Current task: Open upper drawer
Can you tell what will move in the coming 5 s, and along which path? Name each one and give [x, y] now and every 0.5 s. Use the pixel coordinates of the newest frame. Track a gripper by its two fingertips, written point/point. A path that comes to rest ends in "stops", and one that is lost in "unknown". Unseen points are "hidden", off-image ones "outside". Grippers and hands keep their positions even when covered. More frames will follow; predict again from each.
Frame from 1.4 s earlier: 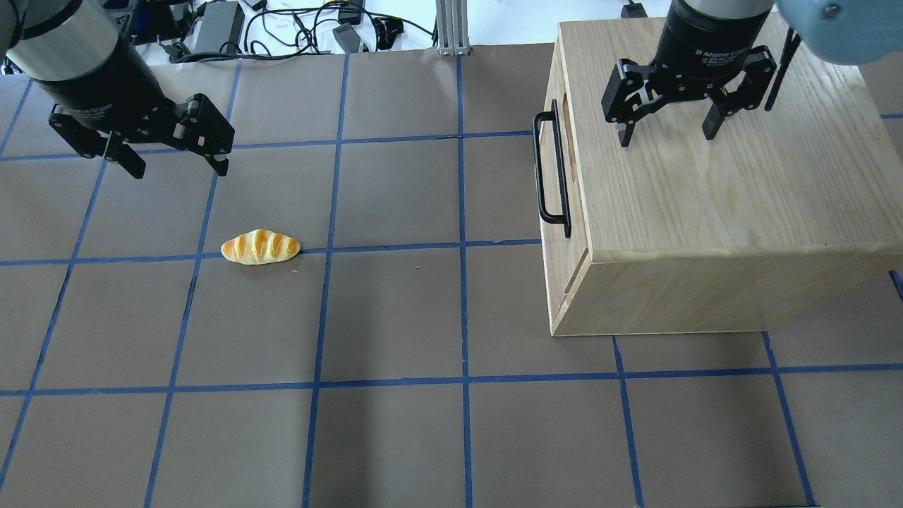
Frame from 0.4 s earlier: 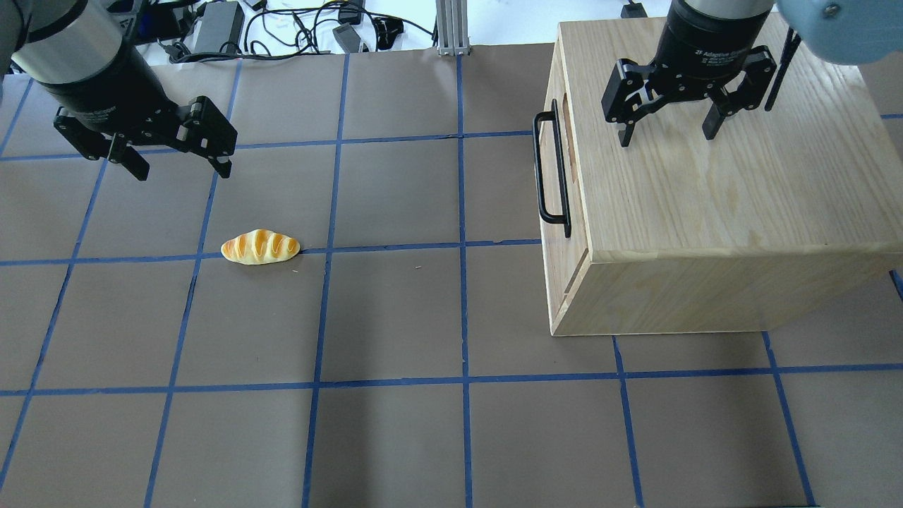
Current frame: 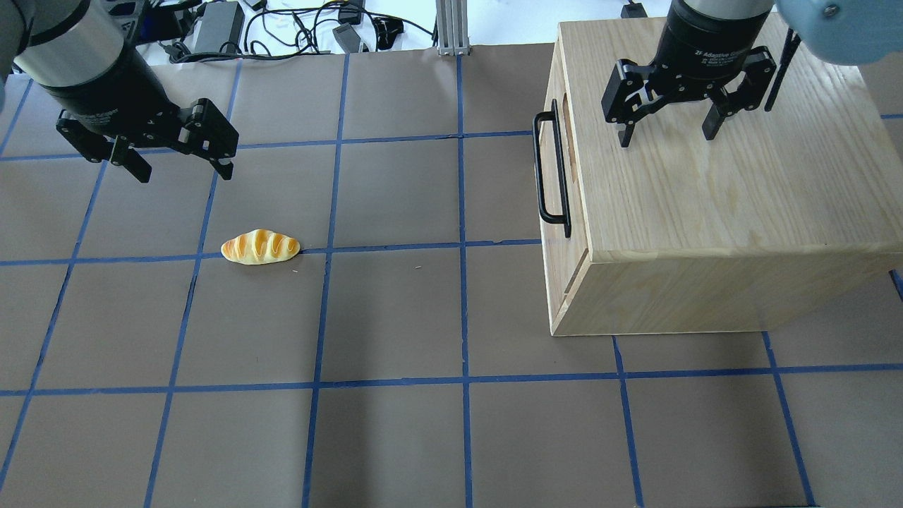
robot's left gripper: [151, 176]/[227, 173] [139, 171]/[216, 168] [141, 165]/[216, 159] [202, 150]/[274, 139] [298, 136]/[366, 123] [385, 138]/[452, 128] [435, 149]/[499, 139] [462, 165]/[524, 155] [471, 165]/[532, 153] [479, 171]/[539, 160] [481, 168]/[542, 157]

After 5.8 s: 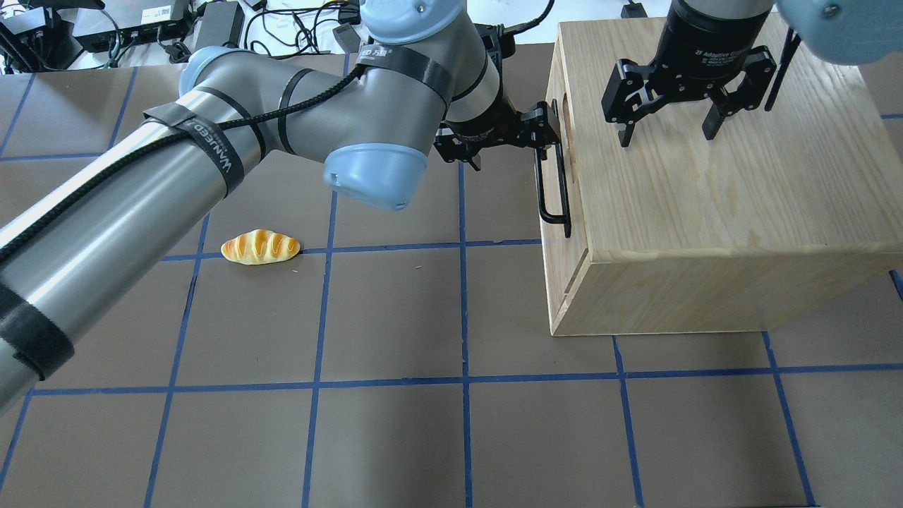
wooden drawer with black handle: [672, 167] [668, 167] [664, 167] [652, 167] [635, 168] [622, 168] [612, 168] stops
robot's left gripper: [481, 165]/[541, 155] [478, 165]/[538, 156] [474, 163]/[534, 155] [461, 156]/[521, 149] [441, 149]/[500, 140] [431, 150]/[491, 141] [418, 152]/[478, 144] [400, 149]/[460, 143] [400, 146]/[460, 140] [409, 152]/[468, 144] [417, 151]/[476, 141]

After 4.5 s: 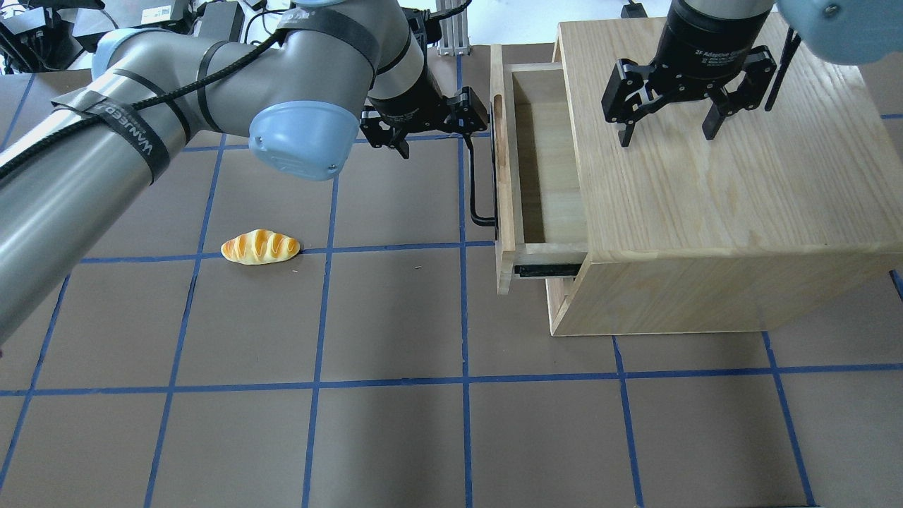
wooden drawer with black handle: [605, 168] [605, 168] [605, 168] [603, 168] [594, 168] [585, 169] [579, 169] [569, 169] [560, 169] stops
robot's left gripper: [409, 152]/[468, 144] [417, 151]/[476, 141] [417, 154]/[476, 145] [416, 156]/[474, 148] [405, 153]/[464, 146] [396, 147]/[455, 142] [391, 147]/[450, 144] [382, 142]/[441, 142] [370, 139]/[429, 141] [364, 138]/[425, 139] [319, 134]/[385, 132]

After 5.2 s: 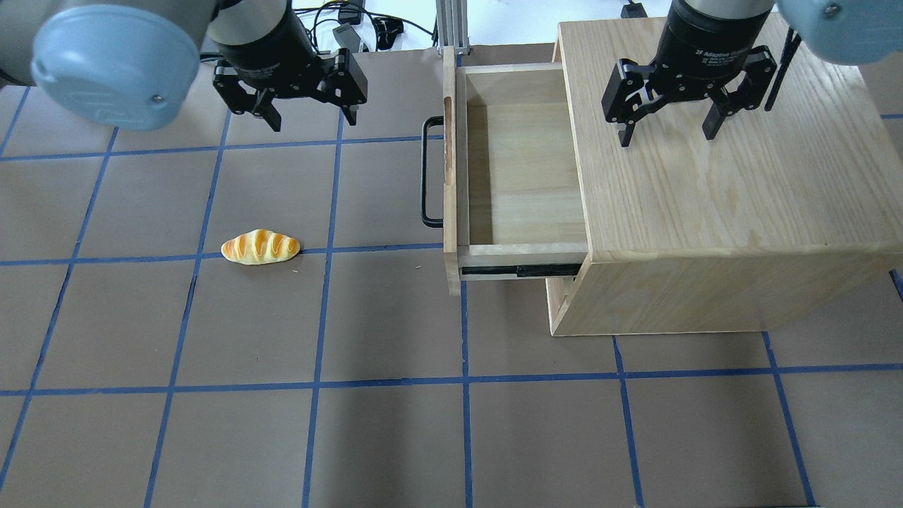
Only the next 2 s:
robot's left gripper: [278, 125]/[347, 119] [177, 124]/[251, 118] [173, 139]/[248, 134] [176, 143]/[251, 138] [187, 146]/[260, 140]

